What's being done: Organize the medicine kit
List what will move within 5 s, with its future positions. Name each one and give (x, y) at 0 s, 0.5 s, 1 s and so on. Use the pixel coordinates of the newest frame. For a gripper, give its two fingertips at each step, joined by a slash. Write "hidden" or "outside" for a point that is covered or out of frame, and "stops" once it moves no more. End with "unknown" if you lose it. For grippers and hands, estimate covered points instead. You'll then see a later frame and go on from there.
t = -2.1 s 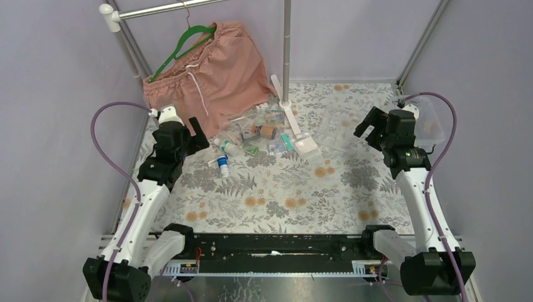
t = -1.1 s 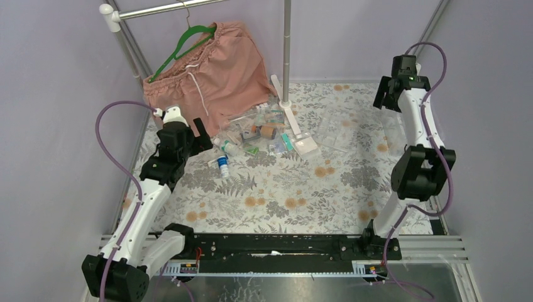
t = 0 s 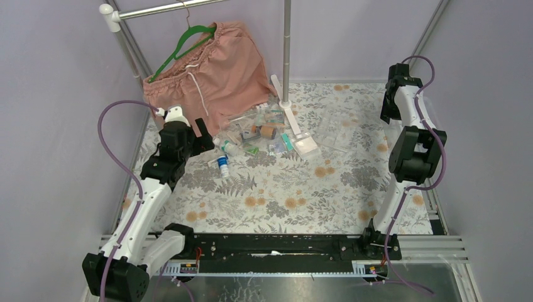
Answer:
clear plastic box with black latch: (408, 128) (408, 128) (408, 128) (408, 128) (408, 128) (408, 128) (408, 128) (408, 128) (402, 129) (393, 130) (389, 131)
robot's left gripper: (188, 143)/(211, 137) (188, 143)/(211, 137) (188, 143)/(211, 137) (187, 137)/(210, 132) (188, 123)/(210, 117) (161, 110)/(185, 101) (173, 125)/(194, 119) (168, 106)/(194, 102) (176, 124)/(202, 119) (164, 133)/(190, 125) (172, 129)/(198, 124)
robot's right gripper: (390, 123)/(404, 124) (390, 123)/(404, 124) (390, 123)/(404, 124) (390, 123)/(404, 124) (390, 122)/(404, 124) (390, 122)/(404, 124) (390, 122)/(404, 124) (390, 122)/(404, 124) (382, 93)/(398, 110) (405, 49)/(420, 67) (400, 75)/(418, 90)

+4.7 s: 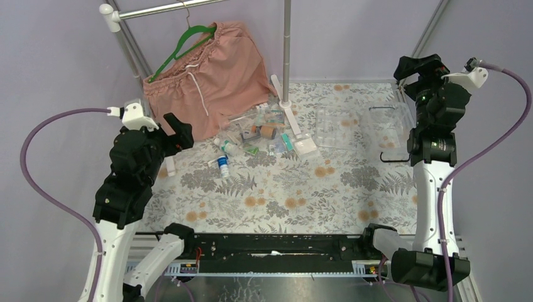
robot's left gripper: (164, 131)/(191, 125) (180, 131)/(200, 128) (184, 132)/(208, 128) (191, 132)/(215, 127) (201, 125)/(223, 122) (202, 129)/(224, 125) (202, 133)/(223, 129) stops
robot's right gripper: (404, 57)/(422, 74) (392, 97)/(403, 106) (374, 117)/(394, 128) (333, 126)/(356, 126) (327, 130)/(350, 132) (326, 134)/(348, 137) (304, 144)/(320, 143) (295, 151)/(311, 148) (293, 158)/(306, 151) (296, 156)/(305, 151) (299, 149)/(299, 149)

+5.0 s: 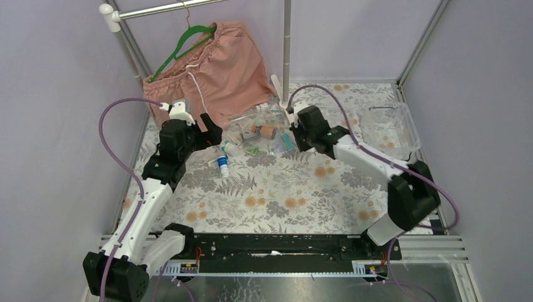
clear plastic box with black latch: (389, 131) (389, 131) (389, 131) (389, 131) (389, 131) (394, 137) (380, 136) (348, 170) (327, 193) (331, 182) (336, 171)
white gauze packet: hidden hidden hidden (388, 141) (388, 141) (386, 147) (377, 141) (346, 177) (326, 200) (331, 190) (336, 179)
robot's right gripper: (299, 142)/(299, 142) (365, 112)/(365, 112) (385, 119)/(396, 124) (369, 119)/(382, 125) (362, 124)/(374, 129) (373, 128)/(375, 129) (363, 120)/(365, 120) (308, 166)/(309, 165) (304, 193)/(306, 193) (315, 167)/(316, 166) (314, 161)/(329, 155)

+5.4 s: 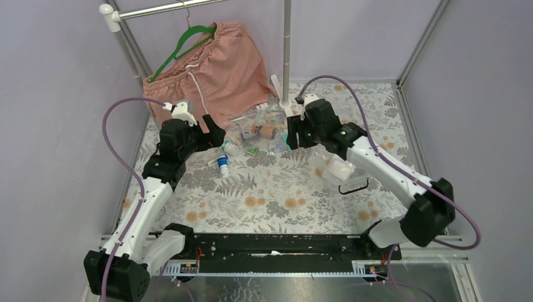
clear packet with teal strip: (281, 144) (281, 144) (281, 144) (281, 144) hidden hidden hidden (335, 155) hidden hidden hidden
robot's left gripper: (204, 135)/(224, 131) (203, 135)/(224, 131) (203, 136)/(223, 131) (202, 136)/(223, 131) (202, 136)/(222, 131) (202, 136)/(222, 131) (202, 136)/(223, 131) (203, 136)/(223, 132) (211, 157)/(231, 151) (210, 170)/(230, 163) (213, 161)/(233, 153)
robot's right gripper: (287, 141)/(302, 137) (283, 145)/(297, 142) (285, 145)/(297, 143) (287, 146)/(291, 145) (290, 138)/(290, 138) (322, 121)/(322, 121) (344, 140)/(350, 140) (309, 137)/(319, 136) (294, 148)/(304, 147) (296, 156)/(306, 154) (294, 158)/(304, 157)

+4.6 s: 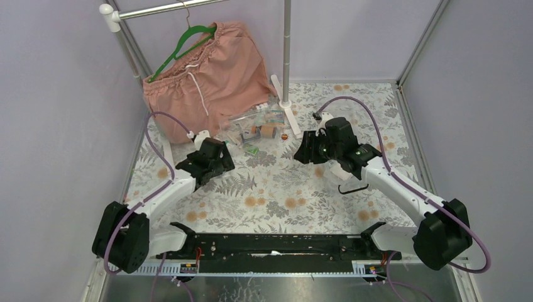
clear lid with dark handle: (252, 130) (252, 130) (252, 130) (252, 130) (253, 130) (255, 131) (263, 156) (273, 193) (275, 191) (276, 188) (275, 185)
robot's left gripper: (209, 171)/(230, 163) (216, 157)/(236, 149) (209, 140)/(230, 133) (200, 141)/(222, 134) (197, 141)/(220, 135) (195, 141)/(218, 135) (192, 142)/(214, 134) (194, 142)/(216, 135) stops
robot's right gripper: (294, 156)/(304, 155) (294, 159)/(304, 158) (277, 140)/(289, 142) (274, 132)/(284, 133) (280, 133)/(281, 133) (284, 132)/(284, 132) (293, 173)/(293, 173) (308, 197)/(308, 197) (309, 198)/(309, 198) (311, 190)/(311, 190) (302, 185)/(310, 184)

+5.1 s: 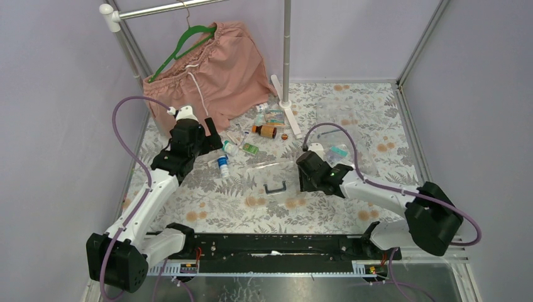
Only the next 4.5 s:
white bottle with green label: (228, 148) (228, 148) hidden hidden (231, 148) (240, 146) (254, 141) (265, 127) (268, 127) (270, 131)
robot's left gripper: (197, 144)/(219, 137) (208, 151)/(228, 142) (216, 153)/(234, 144) (220, 148)/(235, 141) (224, 145)/(233, 141) (228, 142)/(237, 139) (252, 141)/(260, 139) (260, 130)/(266, 130) (263, 129)/(268, 131) (265, 133)/(270, 135)
robot's right gripper: (302, 184)/(311, 183) (301, 175)/(312, 173) (304, 177)/(316, 176) (307, 177)/(318, 176) (309, 178)/(320, 177) (307, 178)/(319, 177) (289, 173)/(302, 173) (276, 148)/(285, 150) (278, 133)/(283, 137) (270, 125)/(273, 130)

